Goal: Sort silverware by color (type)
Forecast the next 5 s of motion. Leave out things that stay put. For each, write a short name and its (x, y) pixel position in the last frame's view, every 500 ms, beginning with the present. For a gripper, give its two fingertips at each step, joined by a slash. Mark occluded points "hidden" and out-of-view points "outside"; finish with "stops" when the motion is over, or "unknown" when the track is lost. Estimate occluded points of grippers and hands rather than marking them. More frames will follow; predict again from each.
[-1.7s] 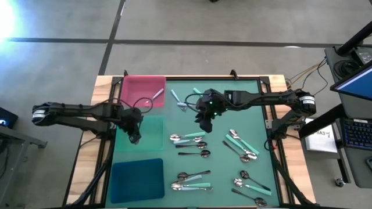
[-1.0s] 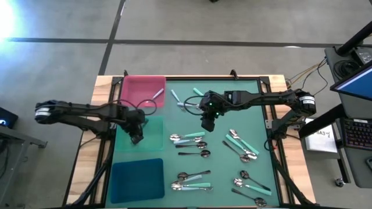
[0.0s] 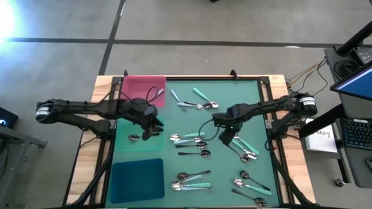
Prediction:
green-handled spoon: (241, 147) (241, 147) (241, 147) (241, 147) (241, 147) (239, 146) (226, 135) (198, 123) (185, 126) (181, 127) (168, 126)
robot's left gripper: (163, 126)/(163, 130) (164, 125)/(164, 129) (164, 126)/(164, 130) (164, 126)/(164, 130) (164, 126)/(164, 130) (164, 126)/(164, 130) (170, 126)/(170, 131) (172, 123)/(171, 128) (180, 123)/(179, 128) (184, 127)/(183, 128) (174, 127)/(174, 128)
robot's right gripper: (231, 135)/(233, 132) (231, 142)/(233, 139) (230, 143)/(232, 141) (229, 143)/(231, 140) (231, 142)/(233, 139) (231, 142)/(232, 140) (219, 136)/(219, 134) (184, 118)/(185, 116) (175, 123)/(175, 121) (174, 123)/(175, 121) (178, 124)/(180, 115)

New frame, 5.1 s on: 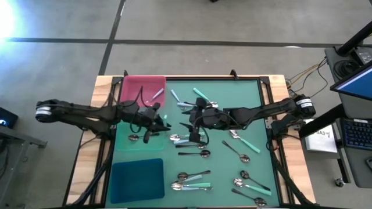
green-handled spoon: (164, 125) (148, 126) (138, 131) (133, 141) (131, 155) (131, 167) (135, 176) (141, 184) stops
robot's left gripper: (170, 128)/(170, 129) (153, 128)/(153, 129) (142, 139)/(142, 140) (136, 146)/(136, 146) (134, 153)/(134, 154) (133, 170)/(133, 171) (135, 175)/(135, 178) (149, 169)/(149, 174) (163, 152)/(163, 158) (166, 133)/(167, 139) (166, 126)/(167, 131)
robot's right gripper: (181, 122)/(182, 113) (193, 89)/(197, 82) (199, 74)/(204, 69) (209, 84)/(213, 78) (207, 96)/(211, 90) (206, 97)/(210, 91) (207, 97)/(212, 91) (213, 100)/(217, 94) (217, 103)/(221, 98) (204, 104)/(208, 99) (195, 106)/(197, 101)

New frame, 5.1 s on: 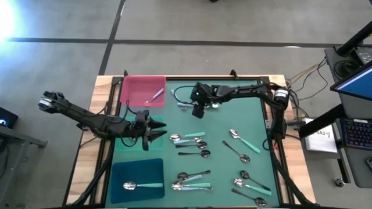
light blue-handled spoon: (190, 106) (190, 106) (190, 106) (190, 105) (188, 101) (176, 93) (165, 95) (158, 99) (157, 103) stops
robot's left gripper: (166, 126)/(167, 131) (161, 118)/(162, 124) (151, 110)/(152, 116) (149, 109)/(150, 116) (146, 106)/(148, 112) (145, 104)/(148, 109) (145, 104)/(149, 110) (147, 102)/(151, 107) (149, 99)/(153, 103) (150, 99)/(152, 101) (152, 100)/(152, 101)
robot's right gripper: (194, 106)/(196, 101) (188, 106)/(190, 100) (189, 105)/(191, 101) (190, 106)/(191, 104) (187, 101)/(187, 101) (175, 94)/(175, 94) (162, 89)/(162, 89) (158, 99)/(158, 98) (157, 104)/(157, 104) stops

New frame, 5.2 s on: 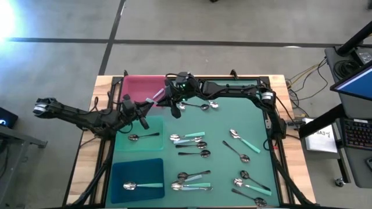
light blue-handled spoon: (158, 104) (158, 105) (151, 98) (143, 91) stops
dark metal spoon: (196, 106) (196, 106) (196, 106) (196, 106) (196, 106) (196, 106) (196, 106) (196, 106) (196, 106) (196, 105) (188, 101)
robot's left gripper: (153, 101)/(153, 101) (153, 100)/(154, 101) (154, 100)/(154, 101) (148, 88)/(148, 89) (142, 88)/(143, 88) (147, 90)/(151, 93) (160, 91)/(162, 94) (160, 91)/(162, 94) (160, 90)/(162, 94) (160, 91)/(162, 94) (163, 98)/(164, 102)
robot's right gripper: (157, 106)/(157, 105) (157, 106)/(157, 106) (157, 106)/(157, 105) (166, 100)/(166, 95) (186, 101)/(188, 96) (196, 105)/(197, 102) (194, 108)/(196, 105) (192, 105)/(193, 102) (195, 109)/(196, 106) (195, 106)/(195, 106) (192, 99)/(192, 99)

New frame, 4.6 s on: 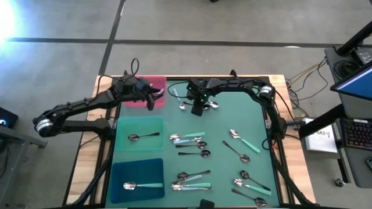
dark metal spoon: (196, 105) (186, 100) (176, 97) (170, 101) (169, 103) (167, 110) (164, 116) (141, 121) (129, 130) (134, 134) (143, 136)
robot's left gripper: (161, 92)/(163, 95) (163, 100)/(164, 104) (159, 98)/(160, 102) (159, 97)/(159, 100) (160, 96)/(160, 98) (160, 97)/(160, 97) (156, 108)/(156, 108) (143, 114)/(143, 114) (130, 122)/(130, 122) (139, 125)/(139, 126) (145, 125)/(145, 128)
robot's right gripper: (195, 105)/(195, 105) (191, 97)/(191, 97) (172, 98)/(172, 98) (168, 100)/(168, 99) (167, 101)/(167, 101) (167, 101)/(167, 100) (168, 102)/(168, 98) (171, 104)/(171, 101) (189, 114)/(189, 111) (198, 120)/(199, 117) (195, 127)/(196, 125)

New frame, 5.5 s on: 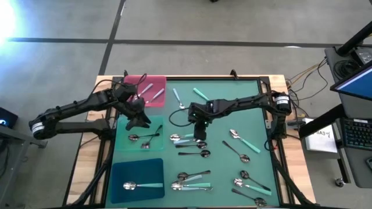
green-handled spoon: (187, 136) (186, 136) (185, 137) (184, 137) (184, 138) (184, 137) (181, 120) (173, 95) (168, 89) (164, 84) (161, 81)
robot's left gripper: (150, 124)/(149, 127) (151, 123)/(150, 127) (151, 123)/(150, 127) (151, 123)/(150, 127) (151, 123)/(150, 127) (152, 125)/(151, 128) (157, 121)/(155, 125) (161, 98)/(162, 102) (161, 76)/(164, 81) (160, 73)/(163, 77) (162, 77)/(163, 78)
robot's right gripper: (195, 130)/(195, 127) (193, 135)/(193, 132) (191, 136)/(191, 133) (190, 139)/(189, 136) (190, 139)/(189, 136) (189, 138)/(189, 136) (186, 124)/(186, 122) (175, 91)/(176, 90) (166, 77)/(166, 75) (162, 80)/(163, 78) (162, 81)/(162, 80)

